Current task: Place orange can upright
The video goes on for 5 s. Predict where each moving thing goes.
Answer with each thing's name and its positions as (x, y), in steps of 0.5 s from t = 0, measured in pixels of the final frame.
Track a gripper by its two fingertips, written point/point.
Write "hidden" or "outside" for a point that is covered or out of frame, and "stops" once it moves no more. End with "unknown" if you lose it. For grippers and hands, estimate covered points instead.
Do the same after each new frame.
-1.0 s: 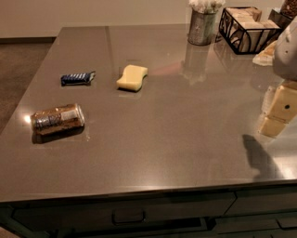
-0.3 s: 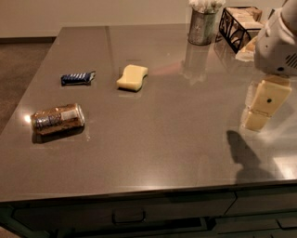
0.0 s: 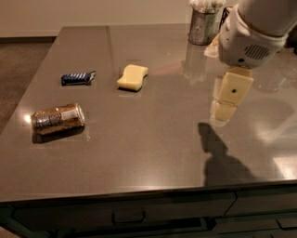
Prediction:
orange can: (58, 119) (58, 119) (58, 119) (58, 119) (58, 119) (58, 119) (58, 119) (58, 118) (60, 113) (69, 102) (78, 91)
robot gripper: (217, 124)/(215, 104) (170, 120)/(170, 98) (129, 119)/(130, 97) (95, 124)/(98, 101) (72, 130)/(76, 105) (58, 140)/(61, 112) (49, 145)/(52, 114) (50, 134)/(50, 112) (51, 125)/(53, 106) (59, 111)/(62, 92) (67, 97)/(71, 79)

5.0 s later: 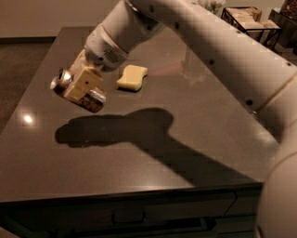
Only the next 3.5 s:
orange can: (78, 91) (87, 87) (97, 86) (101, 90) (102, 93) (103, 96) (105, 98) (107, 99)
robot gripper: (67, 97)/(71, 79) (76, 91)/(80, 73) (88, 88)/(92, 71) (92, 92)/(96, 75) (94, 96)/(98, 79) (95, 100)/(100, 80) (96, 106)/(105, 77) (97, 111)/(108, 74)

